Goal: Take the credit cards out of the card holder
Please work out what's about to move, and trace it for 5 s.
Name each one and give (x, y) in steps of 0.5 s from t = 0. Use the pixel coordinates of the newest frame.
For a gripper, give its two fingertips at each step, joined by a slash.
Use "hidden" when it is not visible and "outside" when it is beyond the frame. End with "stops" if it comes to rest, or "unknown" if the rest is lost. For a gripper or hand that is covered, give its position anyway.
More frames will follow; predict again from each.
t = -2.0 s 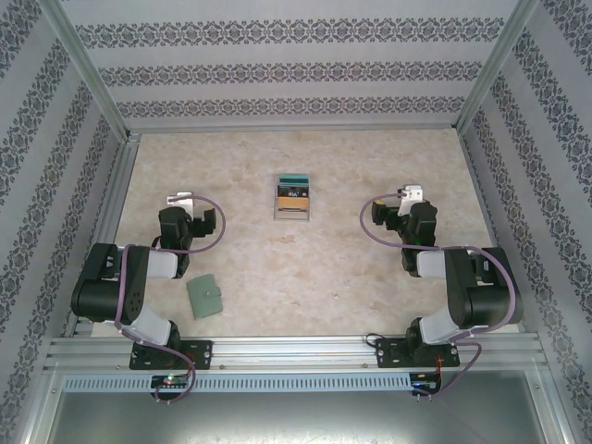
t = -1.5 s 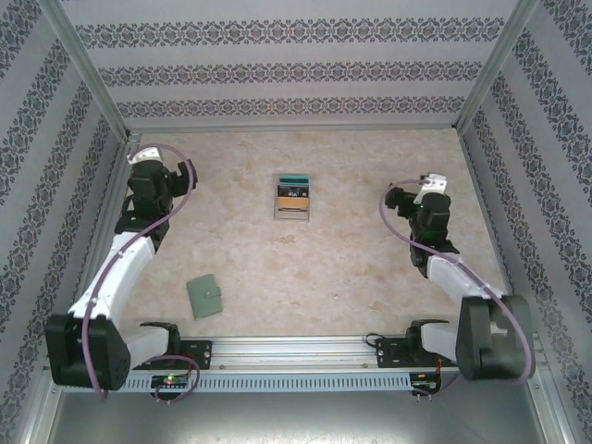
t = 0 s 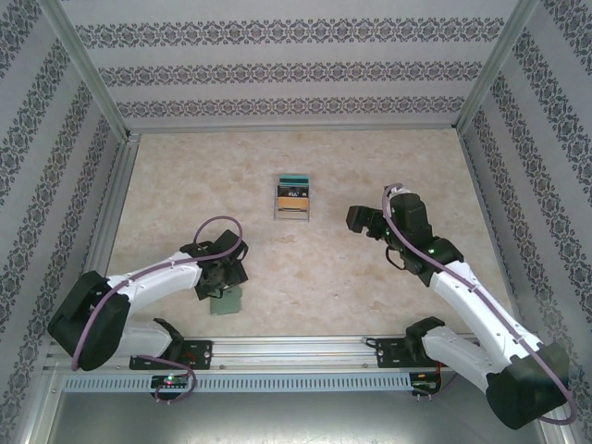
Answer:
green card holder: (226, 294) (237, 294) (240, 293) (281, 269) (297, 260) (299, 258) (299, 258) (300, 258) (299, 258) (294, 259) (279, 262)
robot's left gripper: (212, 289)/(239, 278) (220, 295)/(248, 283) (225, 301)/(256, 291) (271, 277)/(300, 269) (275, 261)/(305, 254) (229, 262)/(260, 251) (214, 272)/(245, 258) (211, 275)/(242, 260) (211, 276)/(241, 261) (218, 274)/(244, 262) (264, 256)/(265, 255)
robot's right gripper: (353, 212)/(384, 217) (353, 217)/(384, 221) (353, 218)/(384, 222) (355, 221)/(386, 225) (340, 234)/(371, 234) (306, 244)/(319, 239) (293, 258)/(302, 252) (296, 256)/(307, 249) (300, 258)/(308, 252) (300, 254)/(300, 254) (284, 258)/(284, 258)

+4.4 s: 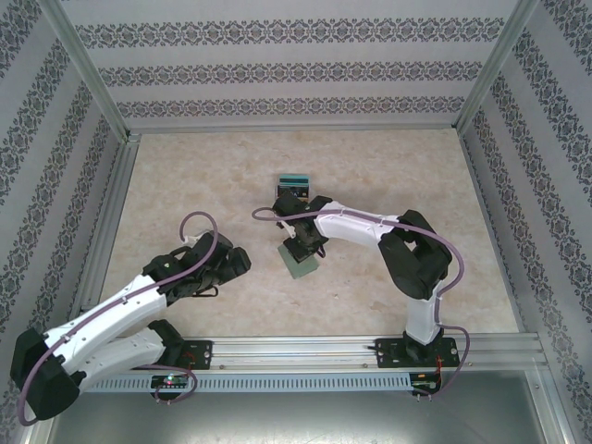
green card holder: (298, 258) (279, 262) (278, 262) (279, 261) (275, 260) (269, 260) stops
robot's left gripper: (213, 276)/(243, 262) (258, 258)/(258, 258) (275, 257)/(275, 257) (275, 260)/(276, 260) (276, 259)/(277, 259) (238, 254)/(246, 244) (219, 266)/(230, 253) (221, 269)/(232, 255) (238, 260)/(243, 254) (258, 256)/(258, 256) (260, 259)/(260, 258)
robot's right gripper: (302, 253)/(303, 253) (285, 258)/(286, 258) (284, 258)/(284, 258) (285, 256)/(286, 256) (289, 249)/(290, 249) (274, 253)/(285, 250) (267, 260)/(280, 254) (267, 261)/(277, 255) (271, 259)/(271, 258) (271, 259)/(272, 258) (277, 256)/(278, 256)

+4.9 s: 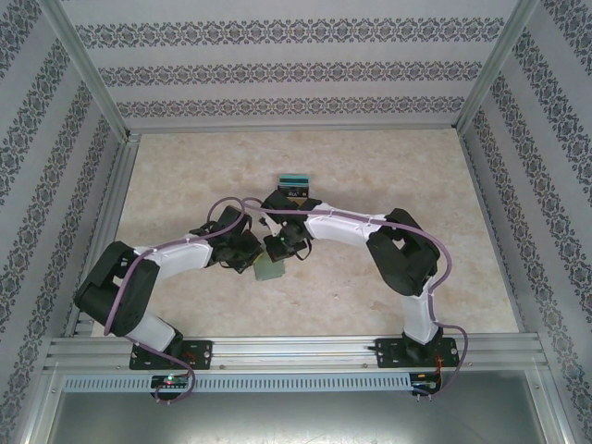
green card holder: (268, 260) (271, 260) (266, 260) (259, 261) (252, 264) (261, 264) stops
robot's left gripper: (259, 258)/(259, 258) (262, 258)/(262, 258) (233, 253)/(250, 237) (214, 257)/(232, 241) (214, 258)/(233, 242) (228, 258)/(242, 246) (231, 257)/(243, 249) (236, 256)/(245, 250) (240, 258)/(246, 254) (238, 259)/(242, 257) (237, 268)/(240, 267)
robot's right gripper: (275, 257)/(276, 257) (297, 254)/(297, 254) (284, 252)/(285, 252) (269, 247)/(270, 247) (269, 245)/(269, 245) (297, 254)/(298, 254) (265, 247)/(266, 247) (286, 246)/(286, 246) (299, 249)/(310, 247) (276, 242)/(277, 241) (271, 259)/(272, 259)

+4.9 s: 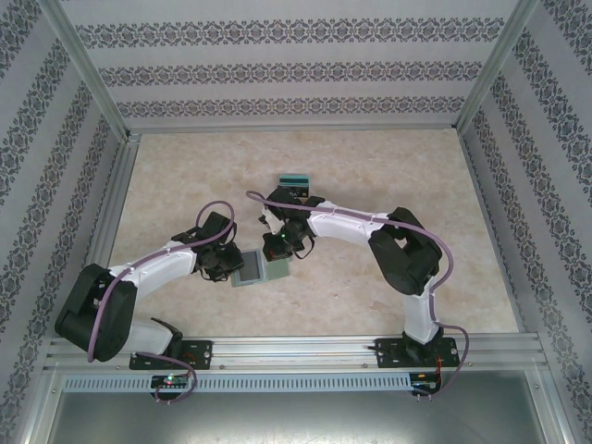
black credit card: (249, 265) (249, 265) (252, 265) (252, 265) (252, 265) (252, 265) (252, 265) (255, 263) (255, 263) (258, 263) (263, 262)
robot's left gripper: (237, 268)/(239, 267) (237, 268)/(241, 266) (239, 269)/(247, 265) (242, 267)/(254, 261) (239, 267)/(252, 261) (242, 268)/(254, 263) (240, 264)/(252, 258) (243, 265)/(255, 260) (243, 264)/(265, 255) (246, 265)/(266, 255) (248, 263)/(271, 251)
robot's right gripper: (269, 259)/(270, 259) (278, 256)/(279, 255) (285, 260)/(286, 260) stops

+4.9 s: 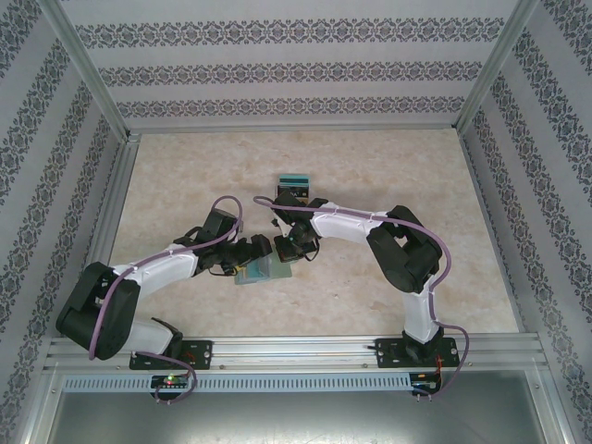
black credit card: (263, 262) (265, 261) (266, 261) (268, 261) (264, 262) (260, 263) (256, 265) (257, 265) (259, 263) (270, 262) (278, 262)
robot's left gripper: (247, 264)/(270, 252) (250, 262)/(272, 250) (250, 263)/(273, 251) (254, 264)/(276, 253) (259, 259)/(280, 248) (251, 253)/(274, 242) (246, 258)/(271, 247) (246, 260)/(270, 249) (246, 263)/(270, 252) (251, 263)/(276, 252) (253, 260)/(279, 250)
robot's right gripper: (285, 260)/(286, 260) (284, 260)/(287, 260) (291, 257)/(297, 256) stops

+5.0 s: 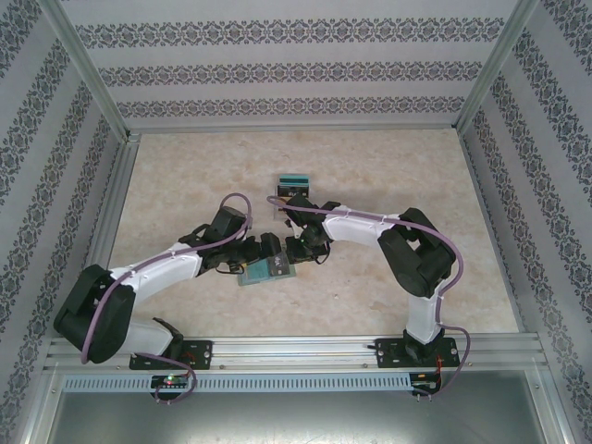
black credit card: (278, 262) (278, 262) (278, 262) (275, 262) (273, 263) (271, 263) (269, 263) (269, 263) (269, 263) (266, 263) (256, 263)
robot's left gripper: (253, 260)/(279, 250) (259, 255)/(263, 253) (261, 261)/(266, 259) (263, 263)/(268, 261) (251, 258)/(255, 256) (245, 271)/(250, 269) (245, 270)/(250, 268) (254, 266)/(258, 264) (259, 267)/(262, 265) (259, 265)/(259, 265) (247, 265)/(247, 265)
robot's right gripper: (294, 261)/(299, 260) (289, 257)/(290, 257) (289, 261)/(290, 261) (284, 262)/(285, 261) (283, 262)/(284, 262) stops

